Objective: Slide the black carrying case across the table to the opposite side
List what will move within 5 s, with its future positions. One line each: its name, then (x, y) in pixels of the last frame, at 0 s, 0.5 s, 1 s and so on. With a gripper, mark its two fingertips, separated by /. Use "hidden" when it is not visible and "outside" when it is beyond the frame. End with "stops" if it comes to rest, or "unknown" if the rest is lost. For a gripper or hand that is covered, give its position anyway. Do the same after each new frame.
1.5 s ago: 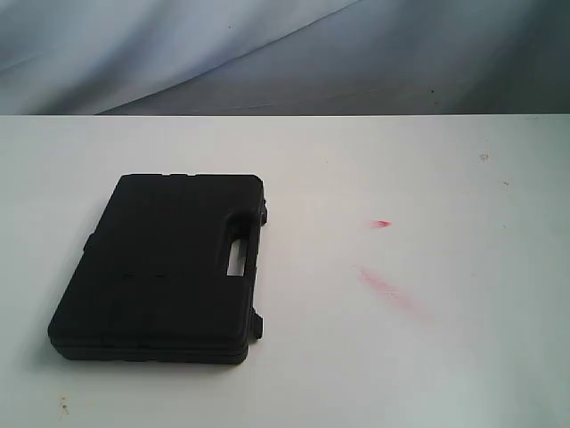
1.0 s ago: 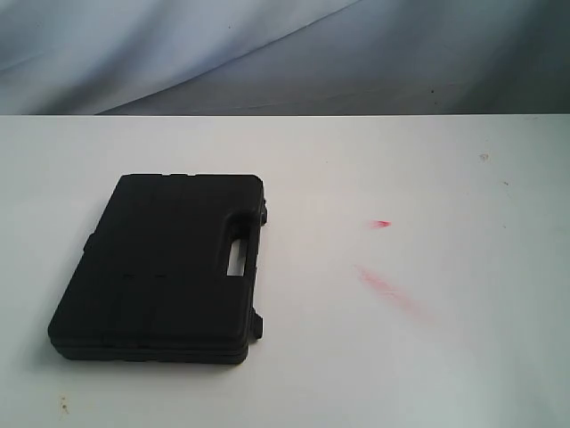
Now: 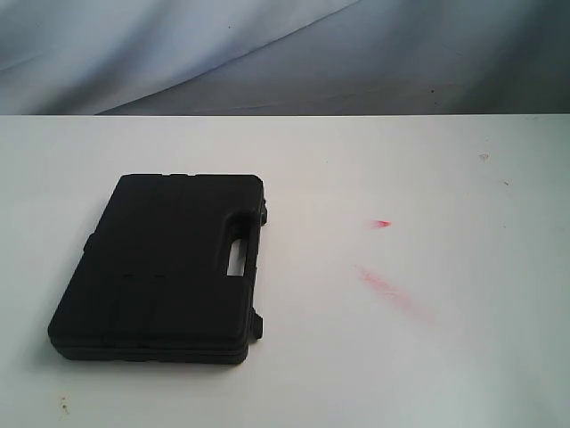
robot's left gripper: outside outside outside outside outside outside outside (126, 140)/(126, 140) (239, 213)/(239, 213) (242, 237)/(242, 237) (239, 240)/(273, 239)

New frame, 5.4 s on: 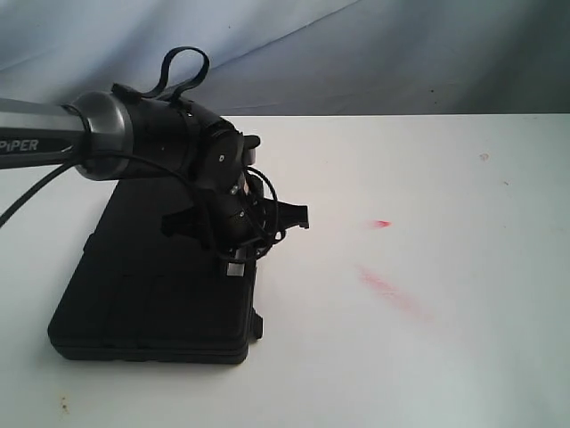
black carrying case: (166, 268) (166, 268) (166, 268) (180, 272) (242, 270) (282, 268) stops
robot's left gripper: (239, 253)/(271, 251) (239, 259)/(271, 258) (252, 261)/(264, 260) (268, 264)/(281, 263) (329, 262)/(342, 262) (364, 260)/(377, 259) (356, 257)/(380, 257) (351, 195)/(383, 198) (378, 78)/(387, 82) (354, 53)/(354, 53) (177, 92)/(177, 92)

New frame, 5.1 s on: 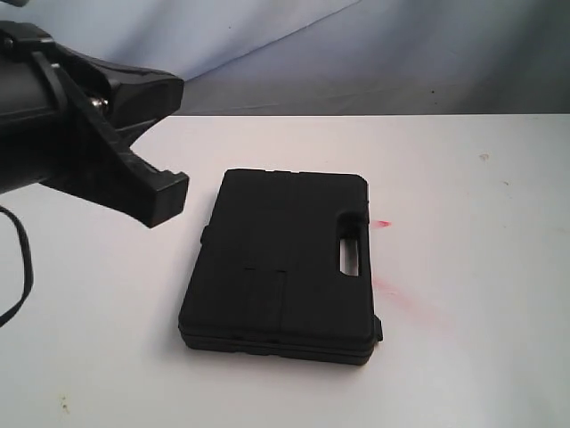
robot's left gripper: (169, 84)/(169, 84) (34, 110)/(34, 110) outside outside outside outside outside outside stops

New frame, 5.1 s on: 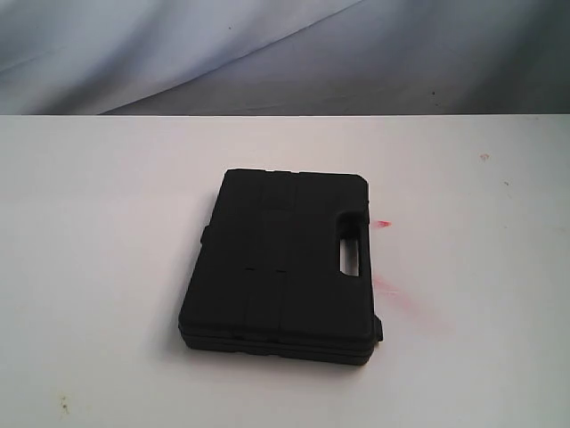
robot's right gripper: outside outside outside (491, 172)/(491, 172) (395, 250)/(395, 250) (371, 240)/(371, 240) (341, 224)/(365, 226) (352, 237)/(376, 239) (351, 257)/(375, 259) (349, 252)/(372, 255) (351, 257)/(374, 259)

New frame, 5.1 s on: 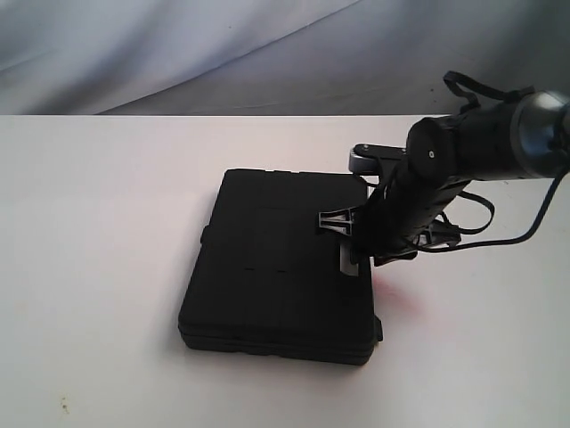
black carrying case: (284, 267) (284, 267) (284, 267) (284, 267) (299, 270) (374, 273) (426, 273) (438, 273) stops
robot's right gripper: (350, 259)/(373, 261) (347, 258)/(368, 261) (350, 270)/(371, 272) (347, 272)/(365, 274) (362, 271)/(374, 272) (435, 272)/(448, 272) (493, 275)/(507, 275) (509, 274)/(523, 274) (507, 275)/(521, 275) (503, 273)/(516, 273) (495, 265)/(517, 265)

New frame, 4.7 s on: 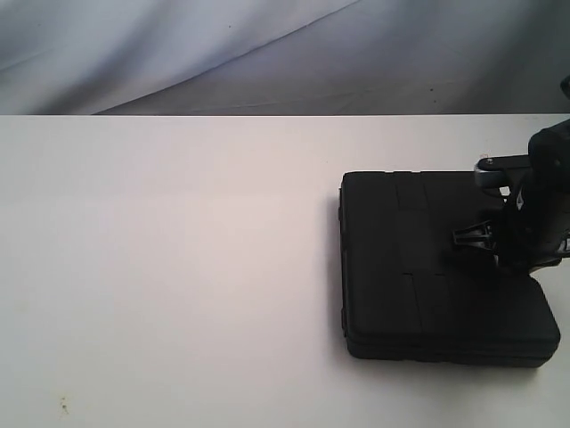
robot's right gripper: (501, 271)/(515, 271) (495, 259)/(516, 258) (523, 131)/(532, 129) outside outside outside outside outside outside outside outside

